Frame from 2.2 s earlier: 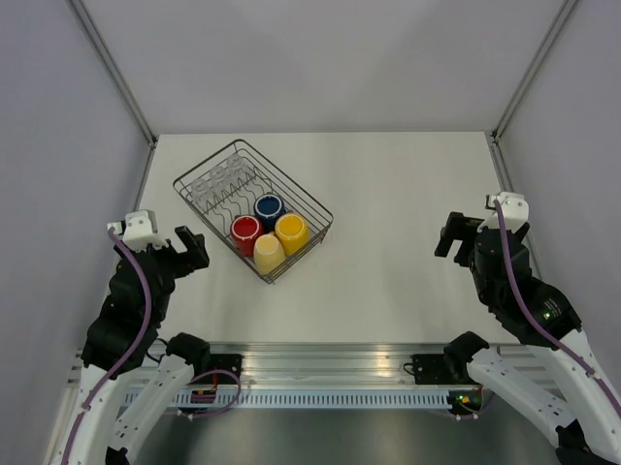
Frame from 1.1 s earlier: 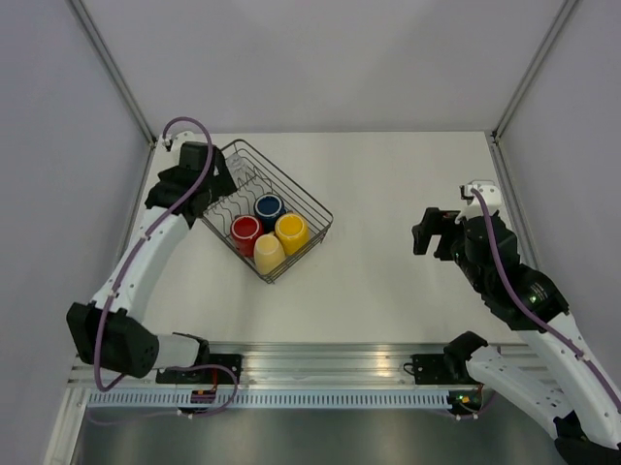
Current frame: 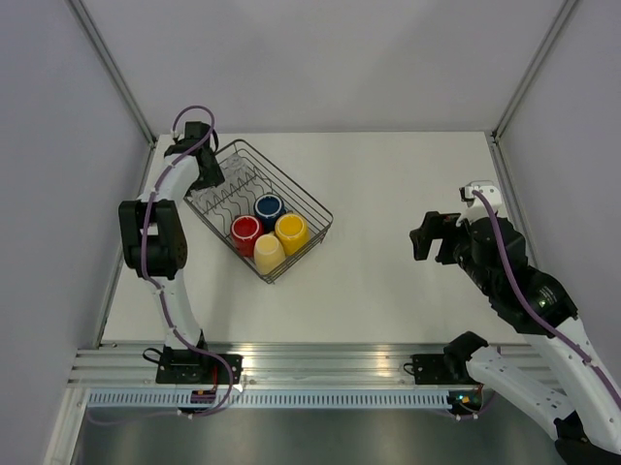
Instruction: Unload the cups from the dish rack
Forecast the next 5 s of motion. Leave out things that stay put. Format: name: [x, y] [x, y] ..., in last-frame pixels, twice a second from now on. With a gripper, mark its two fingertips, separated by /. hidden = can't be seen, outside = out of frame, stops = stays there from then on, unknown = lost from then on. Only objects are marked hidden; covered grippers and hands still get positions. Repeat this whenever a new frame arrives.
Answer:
clear glass: [202, 192] [202, 192] [200, 187] [220, 174] [282, 177] [327, 205] [339, 215] [352, 211] [376, 200] stops
robot's left gripper: [191, 195]/[213, 186] [188, 195]/[205, 188] [191, 192]/[206, 186] [193, 163]/[210, 155] [273, 166]/[286, 163] [320, 204]/[324, 201] [335, 212]/[336, 208] [325, 210]/[336, 201] [263, 204]/[293, 198] [206, 214]/[244, 213] [190, 227]/[229, 226]
robot's right gripper: [412, 232]/[450, 229] [411, 232]/[449, 229] [410, 233]/[448, 229] [407, 226]/[444, 222] [360, 231]/[385, 223] [342, 229]/[350, 216] [343, 224]/[343, 223] [352, 222]/[352, 222] [374, 202]/[374, 202] [376, 196]/[376, 196] [374, 203]/[374, 203]

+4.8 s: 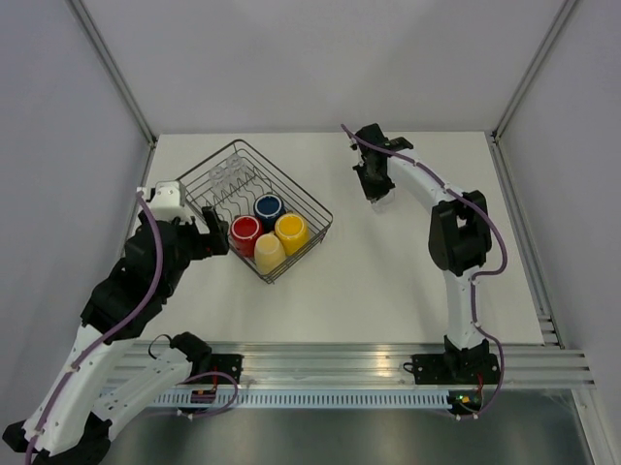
clear glass: [219, 179] [219, 179] [219, 179] hidden [219, 179] [219, 179] [219, 179] [219, 179] [216, 167] [248, 144] [318, 184]
robot's left gripper: [187, 225]/[226, 223] [192, 228]/[231, 226] [202, 223]/[240, 218] [195, 188]/[229, 175] [192, 175]/[221, 164] [199, 173]/[227, 167] [206, 177]/[230, 173] [212, 179]/[228, 176] [204, 165]/[221, 162] [235, 135]/[249, 130] [315, 181]/[321, 175]
robot's right gripper: [375, 200]/[375, 200] [371, 203]/[377, 200] [373, 181]/[400, 174] [385, 197]/[419, 193] [384, 213]/[415, 207] [381, 216]/[411, 209] [379, 215]/[408, 207] [379, 215]/[408, 207] [378, 216]/[407, 208] [367, 216]/[392, 207] [352, 221]/[363, 209]

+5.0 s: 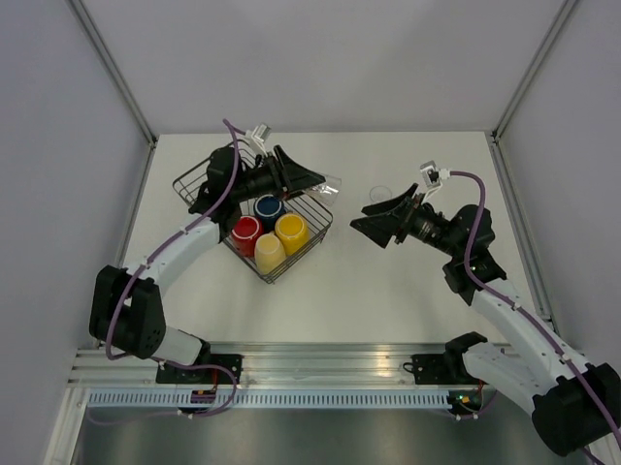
clear glass: [325, 189] [342, 204] [338, 212] [347, 209] [386, 194] [413, 194] [415, 200] stops
robot's left gripper: [318, 184]/[323, 178] [340, 203]/[341, 195] [335, 212]/[335, 203] [309, 203]/[318, 190] [261, 202]/[288, 198] [227, 228]/[261, 236] [216, 241]/[251, 248] [214, 240]/[249, 246] [214, 238]/[250, 242] [217, 217]/[254, 210] [204, 172]/[237, 162]
robot's right gripper: [352, 221]/[363, 209] [341, 224]/[344, 216] [340, 222]/[340, 222] [349, 214]/[349, 214] [382, 190]/[382, 190] [406, 191]/[406, 191] [407, 199]/[407, 199] [405, 202]/[409, 201] [402, 187]/[419, 185] [400, 178]/[433, 180] [385, 207]/[406, 201]

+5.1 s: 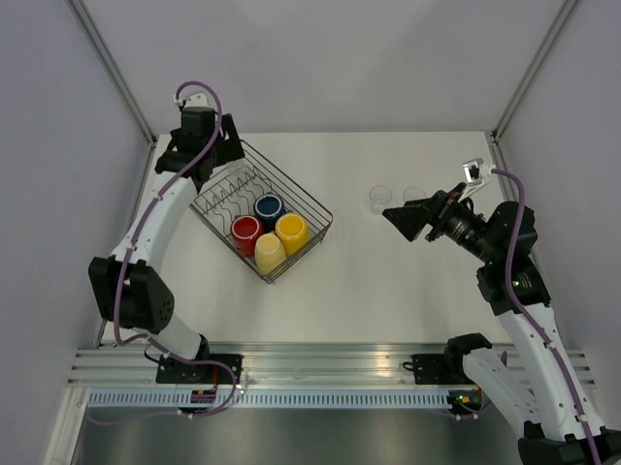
clear glass: [236, 168] [236, 168] [236, 168] [236, 168] [236, 167] [235, 159] [267, 157] [298, 171] [310, 199] [315, 208] [335, 203]
robot's left gripper: [203, 158]/[236, 149] [215, 144]/[246, 139] [221, 164]/[249, 159] [225, 168]/[249, 165] [230, 167]/[244, 165] [227, 155]/[243, 153] [236, 129]/[252, 126] [296, 177]/[307, 175] [302, 199]/[307, 194] [312, 210]/[314, 205] [308, 214]/[312, 203]
robot's right gripper: [386, 210]/[405, 203] [387, 214]/[407, 206] [386, 214]/[407, 206] [387, 214]/[408, 205] [388, 213]/[409, 204] [388, 213]/[409, 204] [383, 205]/[403, 199] [348, 202]/[359, 201] [324, 215]/[328, 207] [317, 217]/[318, 215] [327, 215]/[327, 215]

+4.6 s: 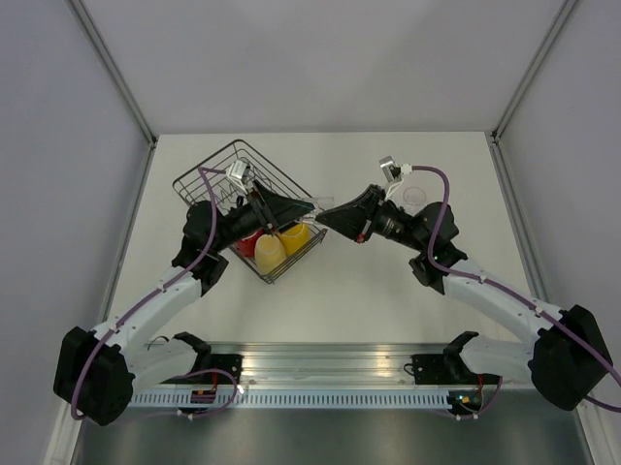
clear glass: [316, 210] [342, 200] [395, 193] [441, 188] [446, 197] [447, 201] [448, 203] [448, 203] [448, 203] [448, 203] hidden
robot's left gripper: [312, 210]/[313, 205] [298, 211]/[308, 200] [267, 210]/[291, 211] [231, 235]/[262, 244] [229, 247]/[260, 254] [226, 246]/[258, 253] [225, 246]/[257, 253] [225, 246]/[257, 252] [218, 243]/[252, 246] [225, 225]/[260, 223] [240, 201]/[273, 198]
robot's right gripper: [317, 216]/[317, 216] [337, 208]/[337, 208] [400, 179]/[400, 179] [438, 185]/[438, 185] [438, 194]/[438, 194] [437, 200]/[438, 200] [442, 201]/[443, 201] [439, 202]/[444, 203] [437, 174]/[462, 179] [419, 171]/[447, 178] [397, 192]/[419, 197]

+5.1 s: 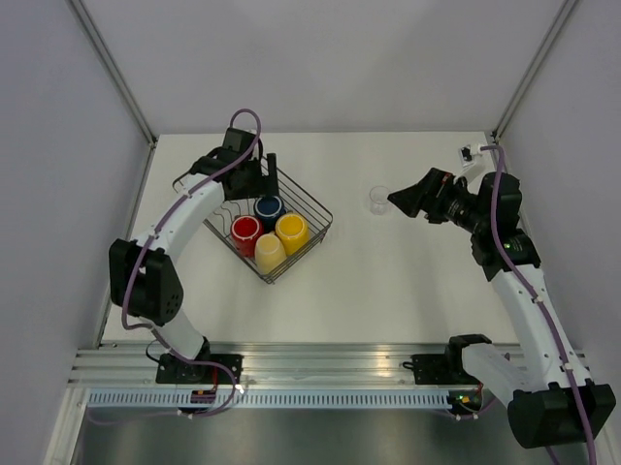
dark blue mug: [270, 211] [270, 211] [270, 211] [270, 211] [270, 211] [270, 206] [269, 190] [297, 185] [322, 197] [329, 203] [337, 209]
robot's left gripper: [244, 197]/[276, 193] [251, 203]/[282, 202] [256, 212]/[286, 213] [257, 213]/[286, 214] [258, 212]/[287, 213] [255, 201]/[285, 202] [249, 183]/[281, 183] [289, 182]/[309, 181] [320, 197]/[322, 195] [327, 210]/[325, 203] [325, 211]/[325, 203]
robot's right gripper: [391, 196]/[413, 199] [386, 200]/[409, 202] [384, 203]/[406, 204] [383, 203]/[405, 204] [383, 204]/[405, 204] [383, 203]/[405, 203] [380, 201]/[399, 199] [342, 217]/[351, 203] [329, 225]/[331, 207] [321, 221]/[321, 220] [329, 227]/[329, 225]

